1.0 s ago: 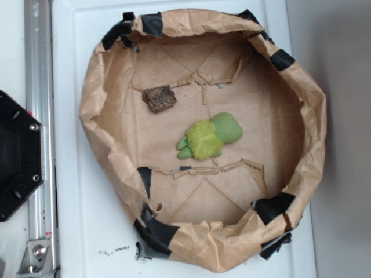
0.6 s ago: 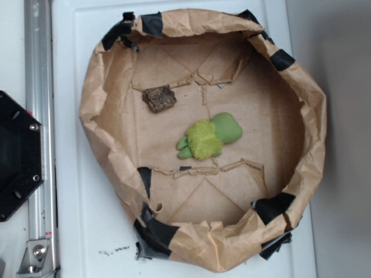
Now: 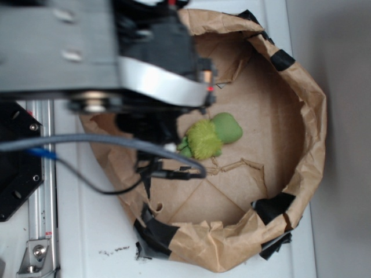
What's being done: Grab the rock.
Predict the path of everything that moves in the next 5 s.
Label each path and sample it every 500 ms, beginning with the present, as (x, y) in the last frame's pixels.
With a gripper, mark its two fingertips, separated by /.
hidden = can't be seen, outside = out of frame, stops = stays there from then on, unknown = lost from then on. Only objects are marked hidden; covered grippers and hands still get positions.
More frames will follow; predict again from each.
black robot gripper: (152, 146)/(158, 61) (157, 132)/(169, 69) (165, 123)/(177, 75) (171, 122)/(182, 78) (169, 119)/(176, 87) (167, 116)/(173, 77) (216, 130)/(223, 61) (187, 125)/(197, 56) (159, 121)/(172, 51) (154, 122)/(169, 61) (158, 126)/(175, 75)

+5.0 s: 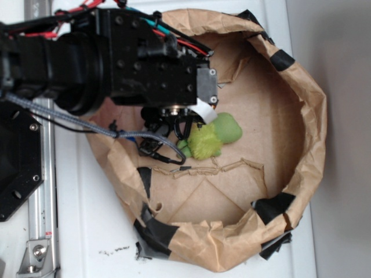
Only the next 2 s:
black robot gripper: (158, 126)/(175, 75) (156, 119)/(175, 70) (167, 115)/(186, 68) (175, 114)/(193, 68) (177, 115)/(195, 69)

